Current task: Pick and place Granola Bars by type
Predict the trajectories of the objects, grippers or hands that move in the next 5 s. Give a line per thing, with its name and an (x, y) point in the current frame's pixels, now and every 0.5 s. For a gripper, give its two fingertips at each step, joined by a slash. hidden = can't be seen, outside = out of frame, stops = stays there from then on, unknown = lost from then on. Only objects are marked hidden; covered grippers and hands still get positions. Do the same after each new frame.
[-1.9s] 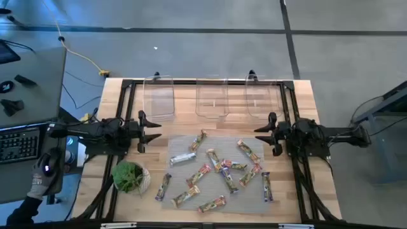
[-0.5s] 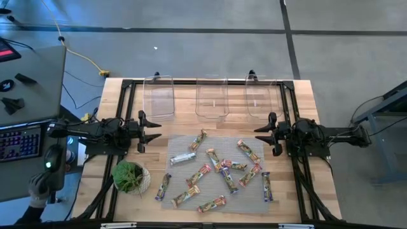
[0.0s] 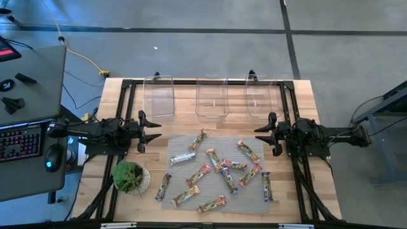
robot's left gripper: (162, 127)/(162, 135) (162, 127)/(162, 135) (162, 127)/(162, 135) (162, 127)/(162, 135) (162, 126)/(162, 133) (158, 120)/(158, 127) (157, 110)/(158, 118) (163, 111)/(164, 119) (173, 119)/(174, 127) (178, 122)/(180, 130) (177, 119)/(180, 126)
robot's right gripper: (255, 137)/(254, 132) (255, 137)/(254, 132) (255, 137)/(254, 132) (255, 137)/(254, 132) (255, 134)/(255, 129) (263, 124)/(263, 119) (263, 113)/(264, 109) (260, 114)/(261, 110) (257, 119)/(258, 114) (239, 123)/(240, 118) (218, 126)/(219, 121)

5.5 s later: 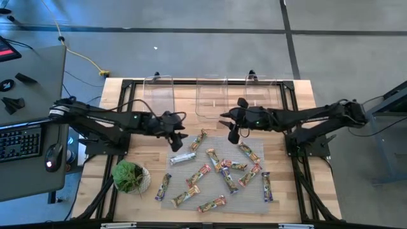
orange-and-green granola bar: (198, 141) (198, 141) (198, 141) (198, 141) (199, 141) (201, 142) (199, 138) (184, 124) (167, 108) (165, 105) (162, 102)
robot's left gripper: (186, 128)/(189, 135) (191, 132)/(194, 137) (196, 134)/(200, 139) (198, 136)/(201, 142) (199, 138)/(202, 144) (201, 142)/(203, 145) (202, 141)/(203, 141) (181, 113)/(182, 113) (151, 87)/(152, 88) (159, 91)/(160, 92) (167, 84)/(167, 84)
robot's right gripper: (219, 120)/(221, 116) (224, 117)/(226, 113) (224, 121)/(226, 116) (226, 124)/(228, 120) (231, 127)/(233, 123) (232, 129)/(234, 124) (232, 129)/(235, 124) (233, 128)/(236, 124) (234, 128)/(236, 124) (234, 127)/(236, 123) (232, 134)/(234, 129)

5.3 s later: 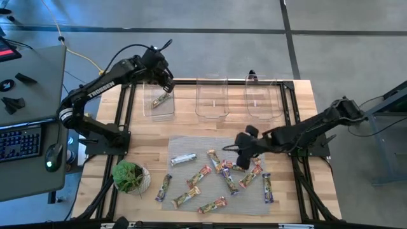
orange-and-green granola bar: (249, 153) (249, 153) hidden hidden (234, 159) (217, 145) (203, 117) (201, 105) stops
robot's left gripper: (168, 78)/(169, 79) (168, 79)/(169, 79) (168, 79)/(169, 79) (169, 79)/(170, 80) (169, 79)/(170, 80) (170, 78)/(170, 79) (167, 64)/(168, 64) (185, 83)/(185, 83) (192, 87)/(192, 88) (194, 87)/(194, 92) (200, 102)/(198, 108)
robot's right gripper: (234, 150)/(235, 146) (245, 152)/(247, 148) (246, 153)/(248, 148) (247, 150)/(250, 145) (248, 149)/(249, 148) (226, 137)/(227, 135) (196, 108)/(196, 107) (197, 104)/(198, 102) (202, 106)/(203, 105) stops

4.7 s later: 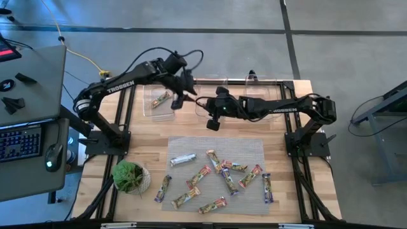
orange-and-green granola bar: (199, 104) (199, 104) (196, 104) (196, 103) (190, 100) (174, 98) (165, 98) (163, 100) stops
robot's left gripper: (197, 96)/(196, 102) (201, 101)/(199, 107) (201, 102)/(199, 108) (200, 104)/(200, 104) (196, 100)/(196, 100) (169, 80)/(169, 80) (155, 89)/(155, 89) (157, 93)/(157, 94) (159, 93)/(162, 98) (163, 94)/(165, 99) (172, 84)/(175, 88)
robot's right gripper: (204, 108)/(205, 106) (203, 110)/(203, 108) (200, 108)/(201, 107) (201, 108)/(201, 107) (204, 109)/(206, 104) (216, 108)/(218, 104) (215, 110)/(217, 105) (215, 110)/(217, 105) (214, 125)/(215, 120) (203, 139)/(204, 134) (200, 146)/(201, 142)

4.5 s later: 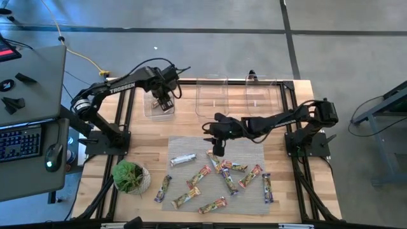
robot's left gripper: (163, 94)/(165, 99) (172, 84)/(175, 88) (173, 84)/(176, 88) (176, 87)/(178, 91) (176, 87)/(179, 91) (176, 87)/(179, 91) (176, 87)/(179, 91) (176, 87)/(179, 91) (177, 87)/(179, 91) (177, 87)/(179, 91) (177, 90)/(180, 94)
robot's right gripper: (203, 139)/(204, 134) (200, 146)/(201, 142) (195, 153)/(196, 148) (193, 155)/(195, 151) (193, 156)/(195, 152) (195, 156)/(196, 151) (200, 161)/(199, 156) (197, 157)/(195, 152) (195, 156)/(194, 152) (192, 156)/(191, 154) (192, 153)/(192, 152)

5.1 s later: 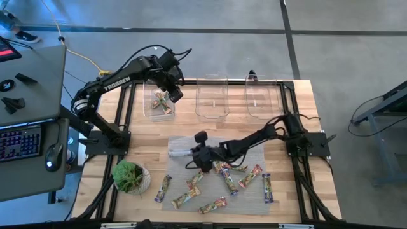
silver-backed granola bar: (181, 153) (190, 143) (194, 140) (194, 140) (194, 140) (194, 140) (195, 141) (180, 118) (156, 105) stops
robot's left gripper: (177, 90)/(180, 94) (176, 85)/(178, 89) (169, 77)/(172, 82) (170, 77)/(172, 82) (170, 77)/(172, 82) (170, 77)/(172, 82) (170, 77)/(172, 82) (170, 75)/(173, 80) (166, 61)/(170, 66) (165, 64)/(168, 69) (165, 64)/(168, 69)
robot's right gripper: (191, 149)/(191, 149) (186, 123)/(186, 123) (188, 131)/(188, 130) (195, 145)/(193, 139) (195, 142)/(194, 137) (196, 139)/(195, 134) (192, 138)/(192, 137) (175, 116)/(176, 115) (156, 105)/(156, 104) (160, 104)/(160, 102) (160, 103)/(161, 100)

